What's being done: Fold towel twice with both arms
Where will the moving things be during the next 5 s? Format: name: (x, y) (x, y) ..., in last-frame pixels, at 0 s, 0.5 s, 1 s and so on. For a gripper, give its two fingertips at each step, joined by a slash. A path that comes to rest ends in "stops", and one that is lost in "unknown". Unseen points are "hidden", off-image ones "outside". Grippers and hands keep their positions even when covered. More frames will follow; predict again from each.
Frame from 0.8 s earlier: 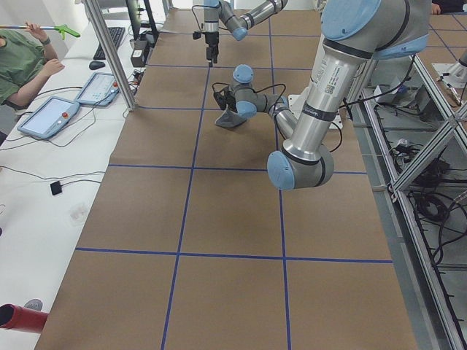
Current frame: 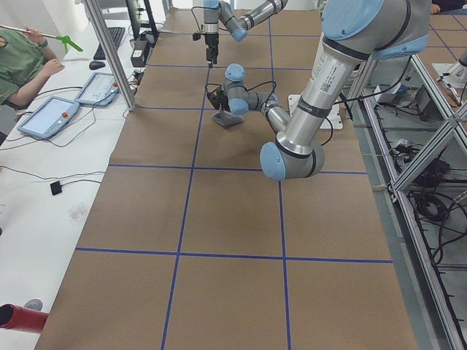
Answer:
robot's left gripper: (223, 109)/(223, 109) (220, 111)/(219, 111) (221, 112)/(214, 102) (222, 116)/(212, 103) (219, 116)/(209, 104) (210, 121)/(201, 109) (206, 118)/(196, 105) (197, 109)/(187, 95) (175, 124)/(168, 107) (159, 174)/(160, 155) (162, 210)/(165, 188)
robot's right gripper: (211, 68)/(216, 64) (211, 68)/(216, 65) (211, 69)/(216, 65) (211, 70)/(215, 66) (211, 69)/(215, 65) (210, 68)/(214, 65) (210, 68)/(214, 65) (208, 66)/(213, 63) (201, 56)/(203, 50) (200, 37)/(199, 30) (206, 22)/(206, 14)

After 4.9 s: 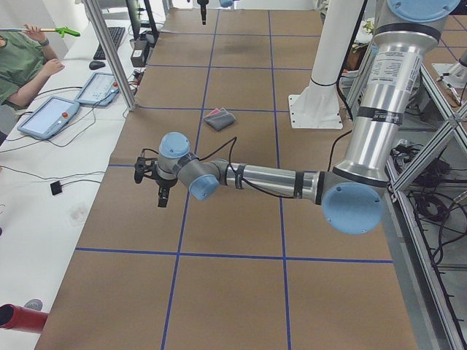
robot's left gripper: (161, 205)/(164, 184) (168, 238)/(176, 215) (174, 247)/(182, 223) (185, 244)/(193, 220) (206, 255)/(213, 230) (207, 250)/(213, 224) (207, 251)/(213, 226) (208, 257)/(214, 231) stops
robot's right gripper: (206, 24)/(205, 16) (215, 18)/(215, 11) (218, 16)/(219, 9) (222, 9)/(224, 3) (226, 8)/(228, 3) (229, 7)/(230, 3) (233, 7)/(234, 3) stops

